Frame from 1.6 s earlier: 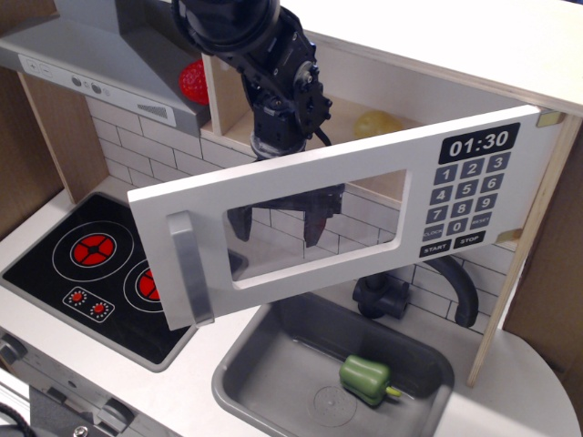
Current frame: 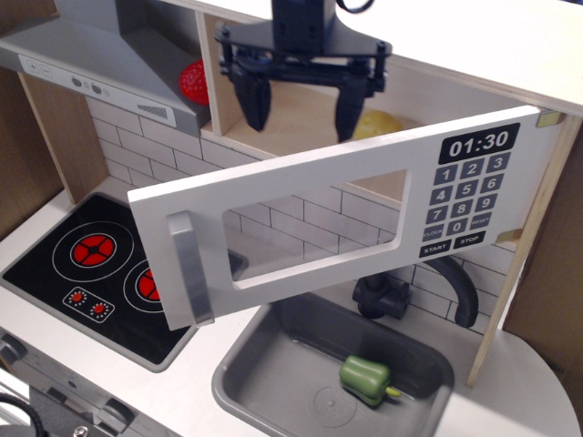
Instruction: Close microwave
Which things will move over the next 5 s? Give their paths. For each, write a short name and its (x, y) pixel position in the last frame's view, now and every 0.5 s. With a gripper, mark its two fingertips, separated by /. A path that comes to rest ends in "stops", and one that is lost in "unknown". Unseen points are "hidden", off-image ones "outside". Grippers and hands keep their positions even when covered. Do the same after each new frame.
white microwave door: (344, 215) (344, 215) (344, 212) (343, 203) (343, 188) (343, 186) (343, 188) (343, 188) (345, 177) (356, 148) (367, 135)
black robot gripper: (258, 131)/(343, 141) (249, 127)/(330, 147) (245, 139)/(323, 162) (253, 161)/(329, 188) (274, 143)/(350, 177) (279, 133)/(358, 162) (250, 179)/(335, 214) (277, 269)/(366, 300) (286, 278)/(362, 298) (286, 234)/(352, 246) (296, 209)/(359, 218)

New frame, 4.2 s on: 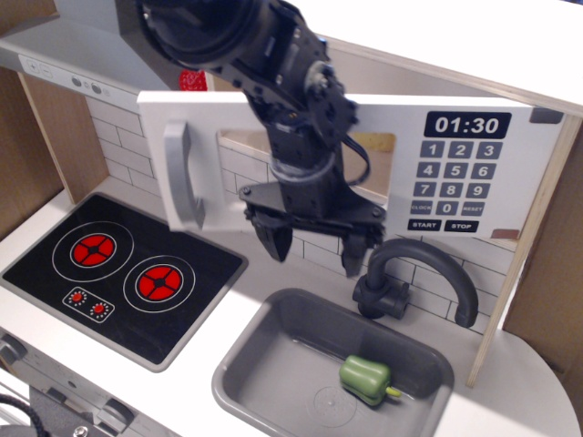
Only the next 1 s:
white microwave door: (347, 167) (361, 140) (371, 132)
black robot gripper: (280, 261)/(352, 277) (290, 221)/(354, 231) (299, 202)/(362, 210)

